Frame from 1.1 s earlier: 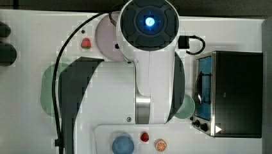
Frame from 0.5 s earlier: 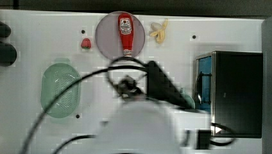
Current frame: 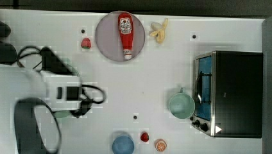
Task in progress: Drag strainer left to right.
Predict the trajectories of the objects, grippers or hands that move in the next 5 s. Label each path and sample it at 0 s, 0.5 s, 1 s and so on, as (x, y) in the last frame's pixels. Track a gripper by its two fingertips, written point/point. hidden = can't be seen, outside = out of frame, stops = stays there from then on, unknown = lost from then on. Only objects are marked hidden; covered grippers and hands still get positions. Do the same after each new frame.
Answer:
green oval strainer: (61, 90) (61, 90) (61, 90) (61, 90) (64, 91) (76, 92) (88, 93) (104, 92) (123, 91) (133, 91) (143, 91)
gripper: (85, 101)/(65, 80) (60, 106)/(50, 86) (57, 105)/(54, 85) (68, 100)/(66, 83) (77, 98)/(78, 81) (84, 97)/(85, 80) (99, 101)/(100, 84) (113, 100)/(115, 83) (133, 99)/(135, 83) (145, 100)/(147, 83) (153, 99)/(154, 83)

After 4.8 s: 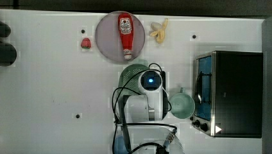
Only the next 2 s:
green oval strainer: (138, 91) (147, 92) stops
gripper: (148, 98)/(148, 81) (156, 96)/(156, 79) (162, 89)/(156, 70) (159, 93)/(146, 68) (159, 96)/(142, 68)

